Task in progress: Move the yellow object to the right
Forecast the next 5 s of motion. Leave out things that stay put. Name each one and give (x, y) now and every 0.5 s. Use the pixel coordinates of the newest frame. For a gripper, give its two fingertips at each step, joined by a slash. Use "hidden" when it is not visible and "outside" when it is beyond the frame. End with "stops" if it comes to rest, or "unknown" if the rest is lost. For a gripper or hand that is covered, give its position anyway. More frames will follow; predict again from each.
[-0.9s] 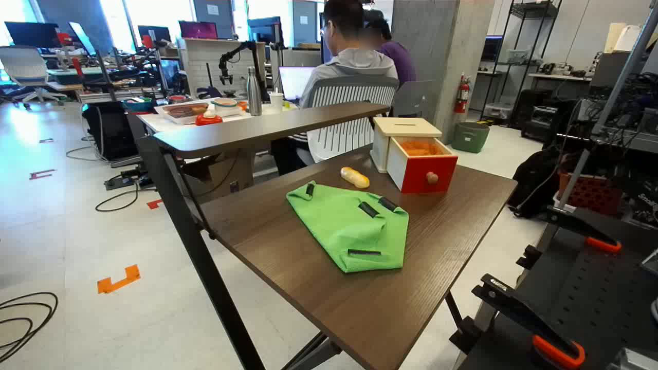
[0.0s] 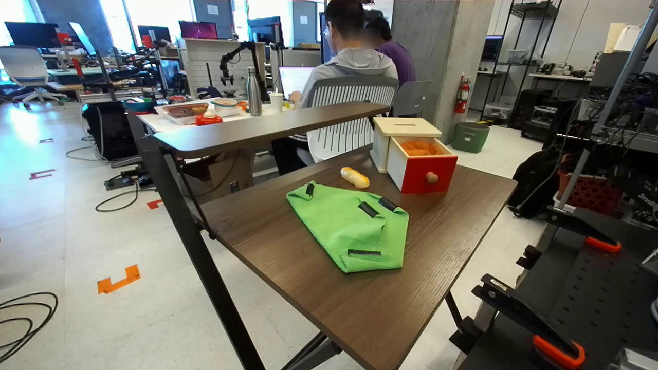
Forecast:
yellow toy bread roll: (355, 178) (355, 178) (355, 178) (355, 178) (355, 178) (355, 178) (355, 178) (353, 177) (349, 175) (347, 173) (378, 158)
gripper: outside (541, 9)/outside (447, 59)/(416, 58) (391, 95)/(359, 97) (384, 138)/(355, 144) (382, 156)/(354, 164) (381, 169)/(354, 178) (370, 174)/(345, 182) (359, 180)/(349, 184) (359, 176)/(349, 179) (392, 161)/(382, 165)

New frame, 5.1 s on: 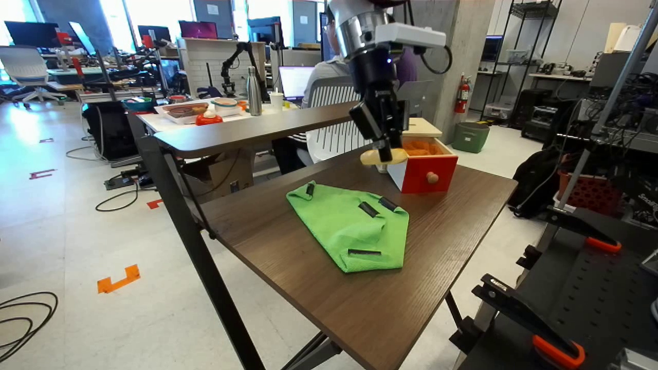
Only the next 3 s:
yellow toy bread roll: (383, 156) (447, 115) (484, 102) (484, 129) (475, 160) (477, 169) (479, 176)
gripper: (401, 156)/(390, 160) (466, 115)/(455, 118) (498, 103)/(486, 105) (497, 133)/(484, 135) (487, 164)/(475, 166) (487, 172)/(474, 175) (502, 165)/(470, 172)

